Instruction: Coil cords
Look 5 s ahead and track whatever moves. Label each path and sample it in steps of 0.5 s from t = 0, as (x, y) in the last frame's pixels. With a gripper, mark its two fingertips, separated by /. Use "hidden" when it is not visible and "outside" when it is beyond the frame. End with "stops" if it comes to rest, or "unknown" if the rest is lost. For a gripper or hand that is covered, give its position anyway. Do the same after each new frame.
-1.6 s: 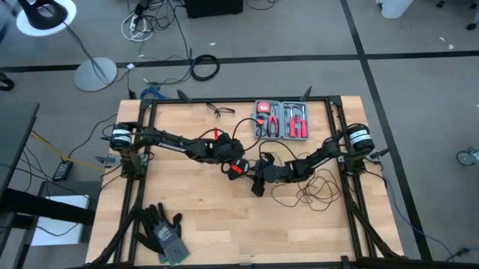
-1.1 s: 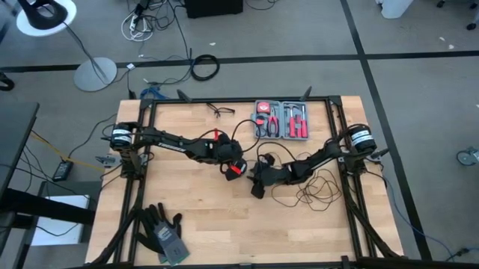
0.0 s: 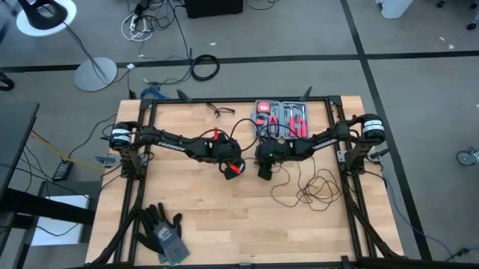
robot's left gripper: (230, 148)/(236, 163) (222, 143)/(230, 157) (216, 142)/(224, 157) (217, 143)/(225, 157) (223, 141)/(231, 157) (214, 144)/(221, 160) (204, 154)/(207, 170) (197, 152)/(199, 167) (192, 148)/(193, 164) (188, 151)/(187, 168) (188, 150)/(187, 168)
robot's right gripper: (255, 164)/(257, 158) (264, 169)/(264, 169) (286, 184)/(286, 184) (298, 186)/(298, 186) (282, 179)/(283, 177) (282, 183)/(282, 180) (285, 174)/(285, 171) (289, 173)/(289, 170) stops

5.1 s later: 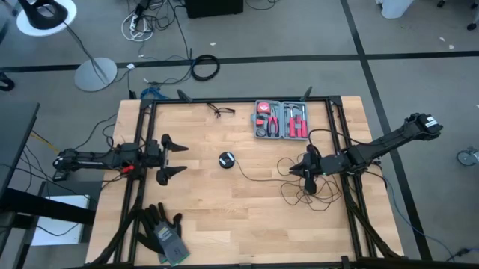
robot's right gripper: (289, 172)/(289, 170) (294, 169)/(293, 167) (298, 158)/(298, 155) (297, 159)/(297, 156) (297, 159)/(297, 156) (298, 167)/(298, 164) (297, 159)/(297, 156) (297, 158)/(297, 155) (294, 163)/(293, 160) stops

